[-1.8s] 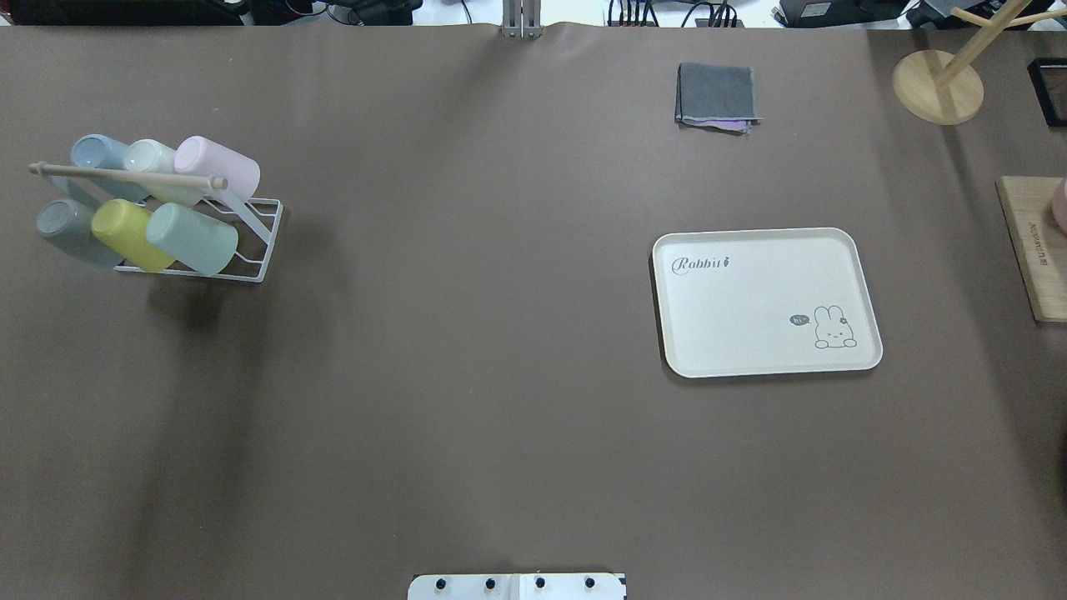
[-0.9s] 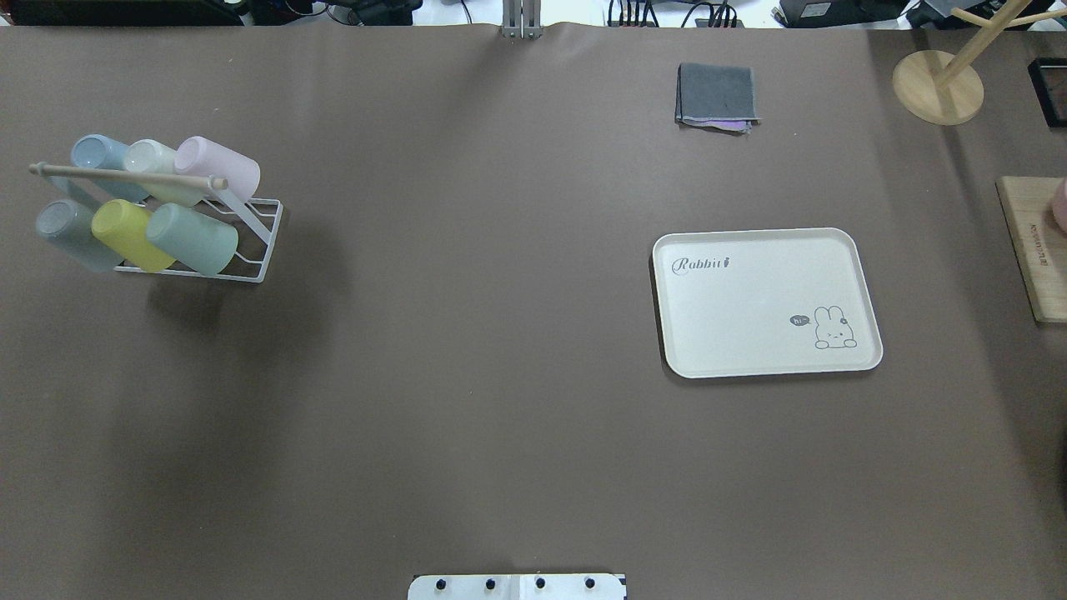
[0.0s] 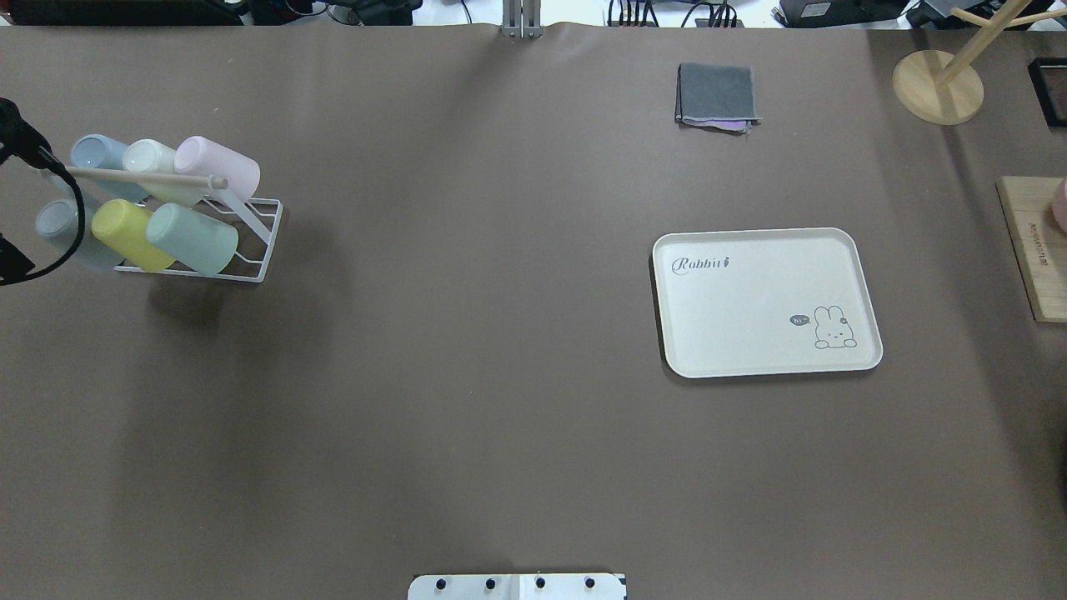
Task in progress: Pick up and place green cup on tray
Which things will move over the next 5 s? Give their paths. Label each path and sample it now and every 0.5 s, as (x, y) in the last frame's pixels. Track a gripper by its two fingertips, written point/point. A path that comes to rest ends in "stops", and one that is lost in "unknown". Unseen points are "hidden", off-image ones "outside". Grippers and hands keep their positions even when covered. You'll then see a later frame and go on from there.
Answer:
white rabbit tray: (767, 302) (767, 302) (767, 302) (767, 302) (767, 302) (768, 302) (760, 291) (729, 257) (698, 223) (624, 243) (542, 277)
robot's left gripper: outside/(10, 271) (22, 251)/(57, 328) (98, 227)/(82, 304) (134, 175)/(102, 245) (132, 164)/(91, 233) (179, 182)/(131, 243) (218, 202)/(167, 257) (218, 229)/(168, 281) (221, 234)/(174, 286) (215, 229)/(170, 278) (208, 229)/(163, 278)
robot's right gripper: outside (1022, 233)/outside (917, 281)/(976, 282) (881, 308)/(935, 304) (852, 298)/(904, 293) (858, 298)/(880, 296) (863, 295)/(866, 295) (860, 276)/(863, 276) (815, 226)/(818, 226) (720, 230)/(722, 231) (646, 271)/(649, 271)

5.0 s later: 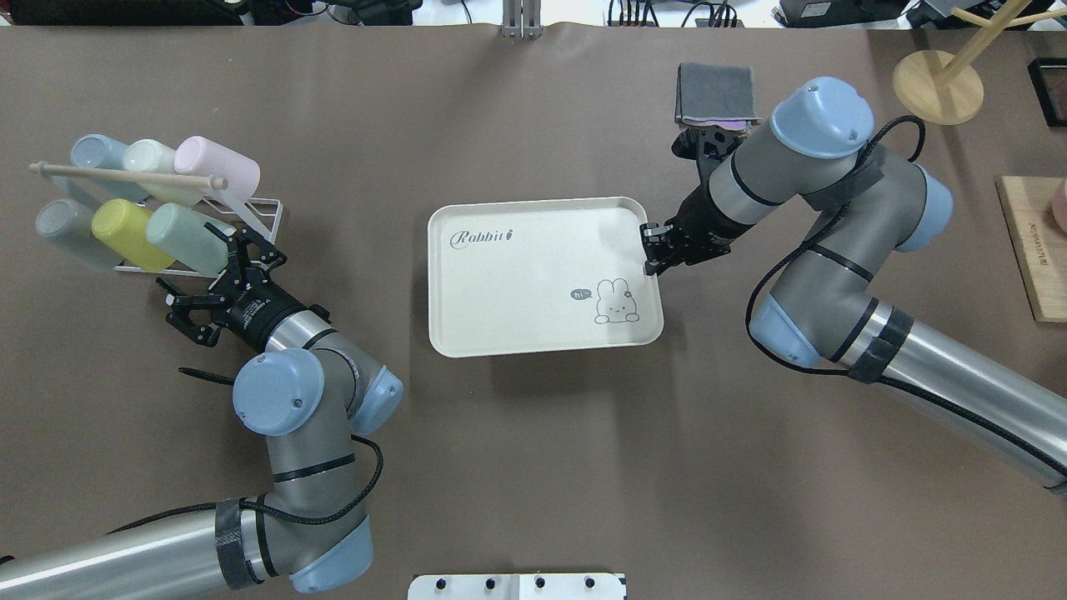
green cup: (193, 238) (193, 238) (193, 238) (193, 238) (191, 239) (186, 241) (183, 243) (178, 239) (169, 241) (161, 264) (162, 284)
white rabbit tray: (544, 277) (526, 281) (518, 282) (516, 281) (516, 283) stops
robot's left gripper: (207, 230)/(163, 279) (201, 211)/(153, 258) (190, 199)/(143, 245) (189, 198)/(143, 244) (186, 199)/(139, 244) (182, 200)/(137, 245) (175, 203)/(138, 239) (172, 199)/(136, 234) (139, 192)/(103, 233) (80, 231)/(66, 287) (129, 282)/(163, 328)
robot's right gripper: (649, 270)/(652, 270) (621, 276)/(624, 276) (620, 276)/(623, 276) (617, 274)/(620, 274) (618, 275)/(620, 275) (617, 280)/(620, 280) (619, 282)/(622, 282) (608, 278)/(632, 280) (607, 239)/(661, 245) (668, 173)/(723, 186) (821, 128)/(880, 138)

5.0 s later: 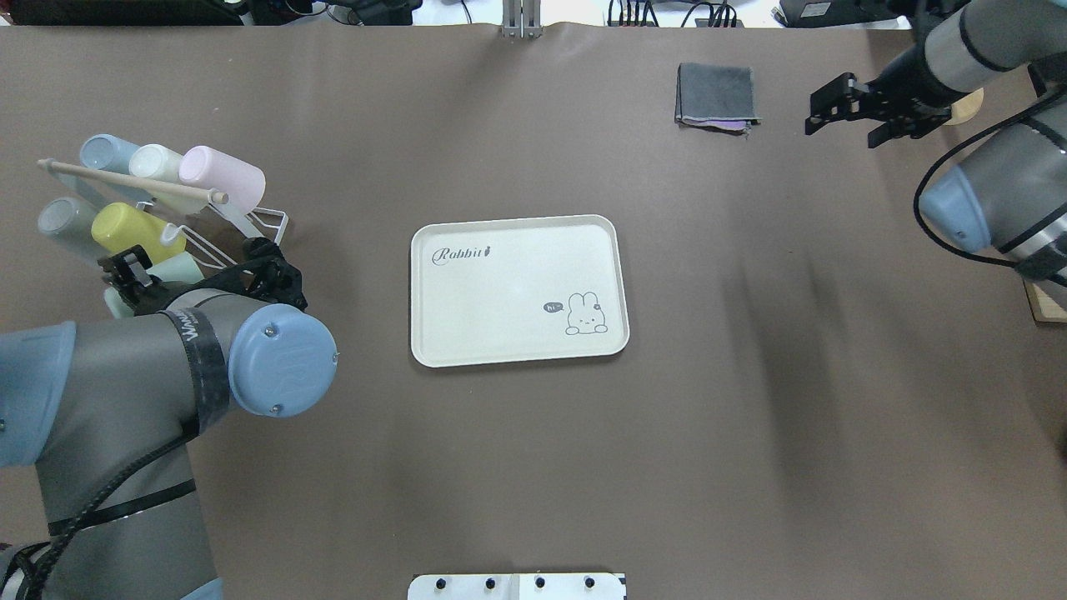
green cup: (153, 285) (286, 264) (421, 232) (465, 227) (493, 228) (500, 234) (505, 240) (507, 248) (509, 256) (512, 262) (514, 267)
robot's left gripper: (120, 280)/(152, 328) (279, 286)/(329, 307) (397, 246)/(446, 256) (452, 236)/(498, 243) (475, 239)/(518, 244) (490, 248)/(532, 251) (488, 250)/(530, 251) (484, 259)/(525, 261) (487, 264)/(528, 265) (493, 266)/(534, 267) (491, 269)/(538, 271)
robot's right gripper: (810, 130)/(868, 141) (975, 160)/(1043, 158) outside outside outside stops

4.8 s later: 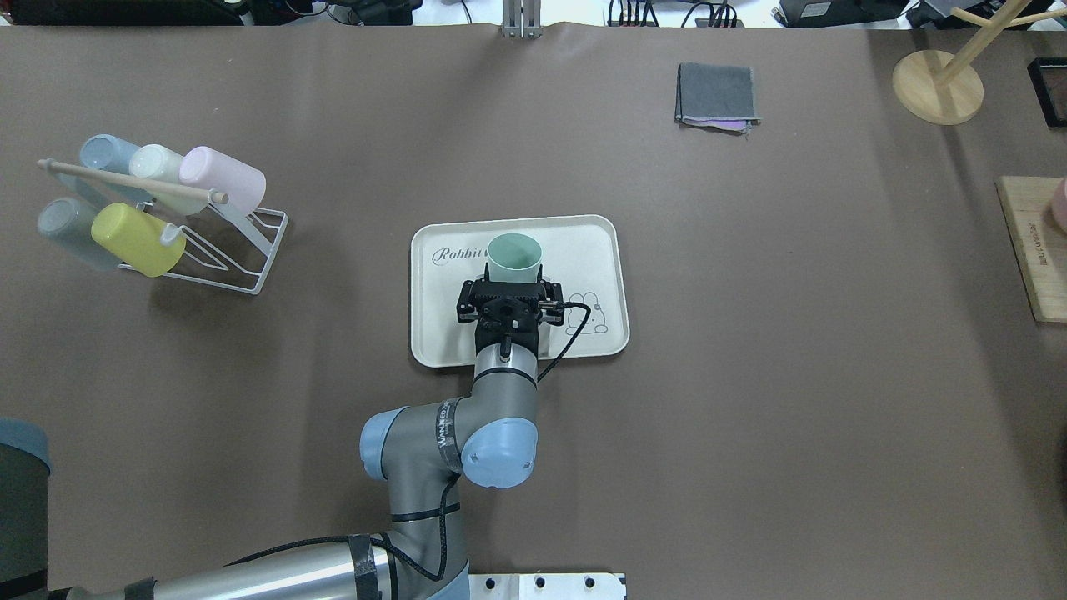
robot's left gripper: (492, 267)/(536, 269) (489, 272)/(546, 274) (482, 261)/(544, 265) (479, 233)/(544, 245) (467, 205)/(532, 228) (395, 211)/(458, 246) (250, 142)/(313, 182) (1, 111)/(69, 151) outside outside outside

